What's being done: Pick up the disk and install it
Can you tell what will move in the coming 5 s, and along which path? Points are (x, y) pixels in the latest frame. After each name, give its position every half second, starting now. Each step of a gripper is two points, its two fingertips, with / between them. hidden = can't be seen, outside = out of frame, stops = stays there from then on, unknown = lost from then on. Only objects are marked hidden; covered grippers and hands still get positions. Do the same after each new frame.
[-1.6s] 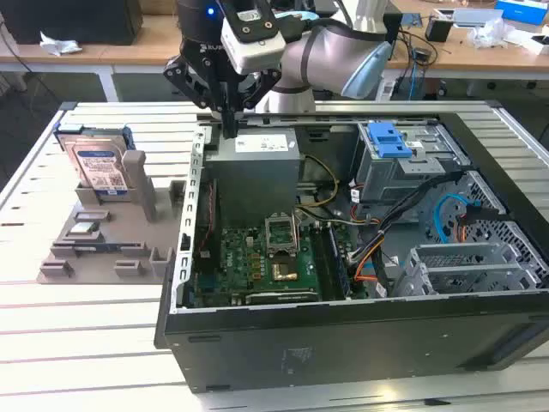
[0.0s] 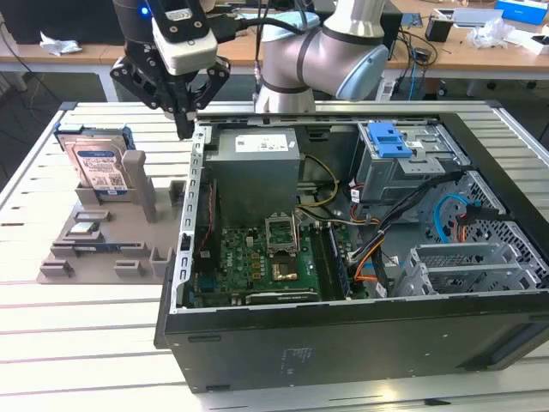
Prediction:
gripper: (187, 136)/(186, 136) (175, 136)/(175, 136) (169, 136)/(169, 136) (163, 136)/(162, 136) (156, 136)/(156, 136) (150, 136)/(150, 136) (145, 136)/(144, 136) (135, 136)/(135, 136) (127, 137)/(127, 137) (122, 137)/(121, 137) (107, 136)/(107, 136)

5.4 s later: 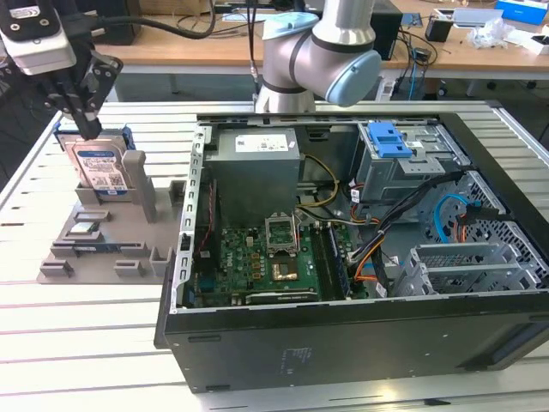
gripper: (92, 136)/(92, 136) (74, 136)/(74, 136) (60, 135)/(60, 135) (50, 134)/(50, 134) (48, 130)/(48, 130) stops

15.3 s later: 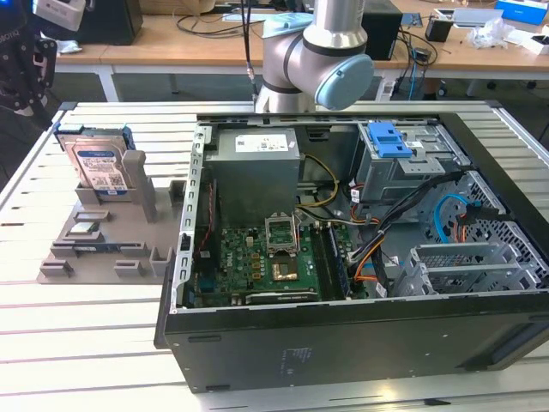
gripper: (43, 128)/(42, 128) (42, 128)/(42, 128) (42, 128)/(42, 128) (42, 128)/(42, 128) (42, 128)/(42, 128) (41, 128)/(41, 128) (41, 128)/(41, 128) (45, 123)/(37, 133) (48, 119)/(36, 134) (56, 112)/(45, 127) (63, 108)/(52, 122)

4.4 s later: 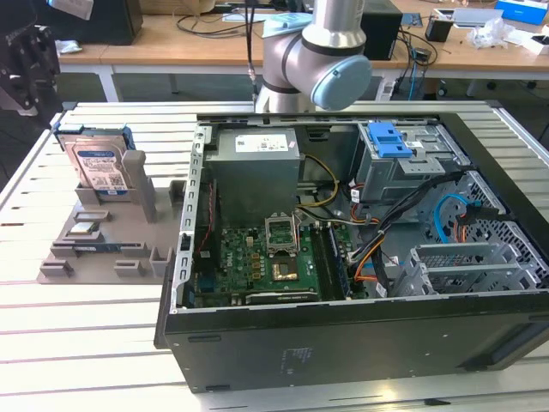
gripper: (55, 113)/(43, 128) (61, 109)/(50, 124) (71, 107)/(61, 120) (77, 112)/(67, 126) (80, 119)/(71, 132) (83, 123)/(75, 137) (85, 130)/(78, 144) (89, 139)/(82, 152) (91, 144)/(85, 158) stops

